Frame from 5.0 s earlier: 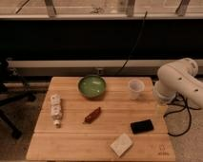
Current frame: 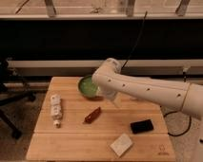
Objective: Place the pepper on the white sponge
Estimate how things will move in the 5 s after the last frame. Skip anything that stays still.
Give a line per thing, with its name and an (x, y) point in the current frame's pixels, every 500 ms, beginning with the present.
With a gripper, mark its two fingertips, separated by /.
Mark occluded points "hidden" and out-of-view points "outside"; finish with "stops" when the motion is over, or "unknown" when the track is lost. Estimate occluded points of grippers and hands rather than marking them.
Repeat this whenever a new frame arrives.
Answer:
robot's right gripper: (117, 108)/(97, 97) (113, 108)/(93, 99) (110, 109)/(91, 101) (109, 111)/(90, 104) (108, 112)/(89, 106) (107, 113)/(88, 108) (106, 114)/(87, 109) (106, 114)/(87, 109) (105, 114)/(86, 110) (105, 114)/(86, 110) (103, 116)/(88, 111)

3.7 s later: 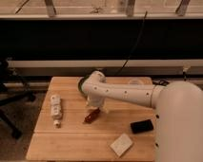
dark red pepper: (93, 116) (93, 116) (93, 116) (93, 116) (93, 117) (93, 115) (95, 114) (98, 115) (101, 116) (105, 118) (108, 119)
robot's right gripper: (106, 114)/(87, 109) (105, 114)/(86, 110) (105, 115)/(87, 111) (102, 115)/(90, 112) (97, 113)/(95, 112) (97, 112)/(96, 112) (97, 106)/(96, 105) (101, 107)/(100, 107) (106, 109)/(104, 109) (110, 111)/(109, 111) (113, 114)/(112, 113)

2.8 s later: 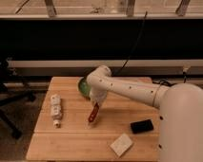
dark red pepper: (94, 113) (97, 114) (100, 116) (103, 117) (107, 118) (110, 120) (112, 121) (113, 122) (115, 124) (119, 126) (123, 132)
robot's right gripper: (97, 108)/(96, 108) (98, 106)/(97, 106) (103, 108)/(101, 107) (108, 110)/(107, 110) (113, 113)/(111, 113) (115, 115)/(114, 114) (117, 116)/(116, 116) (118, 117)/(117, 116) (119, 119)/(118, 118) (124, 122)/(123, 121) (128, 128)/(127, 127)

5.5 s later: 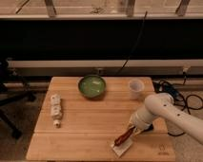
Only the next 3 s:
dark red pepper: (124, 137) (124, 138) (123, 138) (124, 138) (128, 142) (135, 152) (140, 153)
robot's right gripper: (129, 133)/(127, 132) (128, 135)/(127, 134) (128, 135)/(125, 132) (134, 140)/(122, 127) (139, 144)/(122, 126) stops

